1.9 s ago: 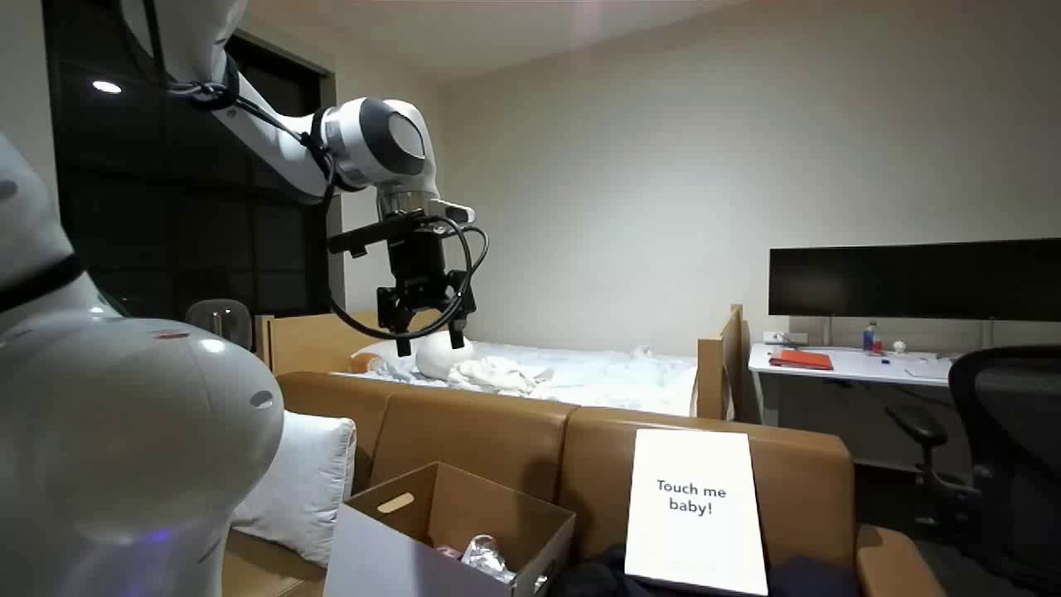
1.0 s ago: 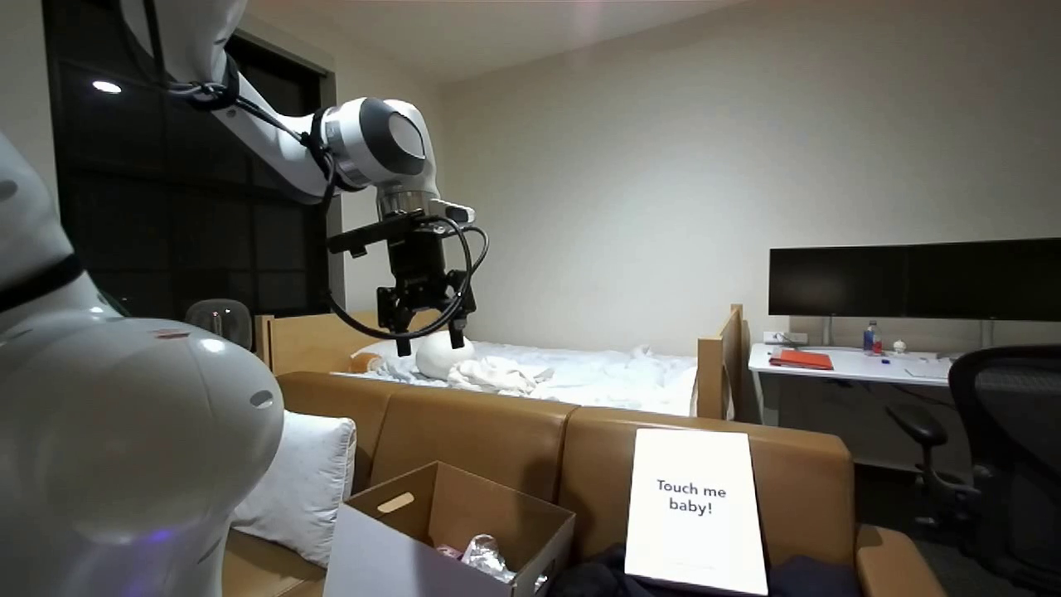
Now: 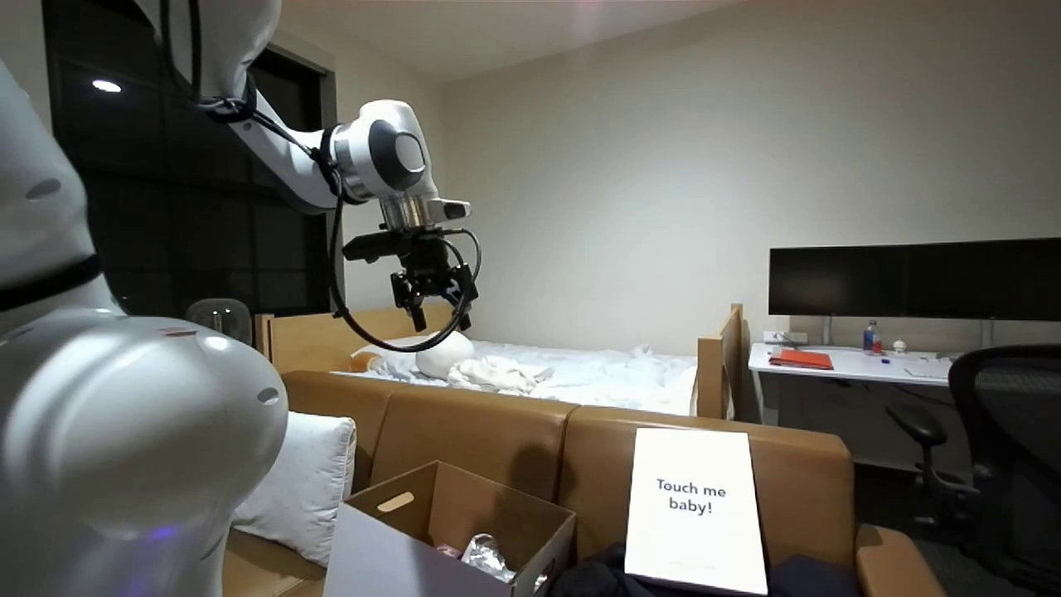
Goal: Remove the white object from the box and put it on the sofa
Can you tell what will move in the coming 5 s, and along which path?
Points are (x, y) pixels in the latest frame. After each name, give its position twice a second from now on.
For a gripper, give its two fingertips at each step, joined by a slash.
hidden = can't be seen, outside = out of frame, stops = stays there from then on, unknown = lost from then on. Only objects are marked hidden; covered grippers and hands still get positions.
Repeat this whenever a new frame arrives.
gripper: (464, 330)/(424, 332) (462, 383)/(429, 381) (466, 389)/(434, 387) (465, 398)/(433, 396) (468, 421)/(436, 419) (476, 441)/(446, 440) (473, 446)/(444, 445) (500, 497)/(475, 487) (506, 524)/(494, 506) (508, 560)/(509, 537) (509, 541)/(514, 517)

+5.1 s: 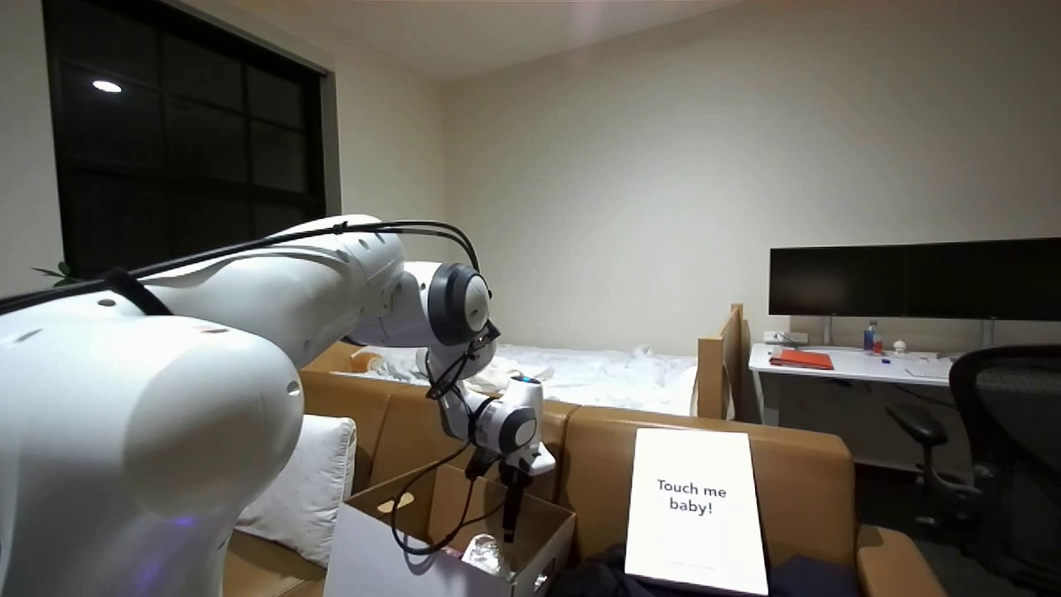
white object in clear plastic wrap: (486, 565) (486, 565) (486, 565) (486, 565) (486, 565) (486, 565) (486, 565) (486, 567) (486, 567) (486, 560) (488, 544)
gripper: (509, 541)/(514, 517) (511, 556)/(517, 535) (510, 548)/(516, 530) (490, 516)/(494, 505) (485, 561)/(495, 545) (492, 578)/(503, 556) (491, 582)/(502, 559) outside/(502, 569) outside/(499, 579) (493, 595)/(499, 580) (488, 562)/(493, 549)

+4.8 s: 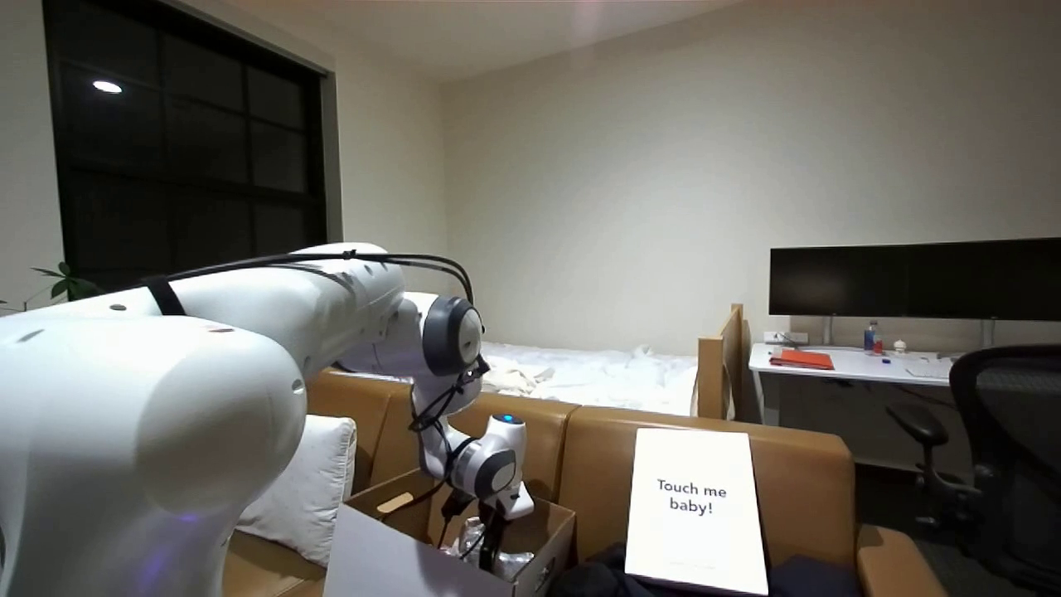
white object in clear plastic wrap: (486, 556) (492, 526) (517, 474) (599, 434) (736, 434) (746, 476) (736, 524) (726, 569) hidden hidden hidden
gripper: (488, 581)/(493, 567) (493, 539)/(499, 527) (512, 485)/(519, 476) (588, 438)/(599, 429) (709, 435)/(726, 430) (779, 460)/(797, 459) (777, 524)/(791, 516) (740, 521)/(761, 506) (709, 458)/(716, 449) (699, 417)/(698, 407) (688, 409)/(687, 392)

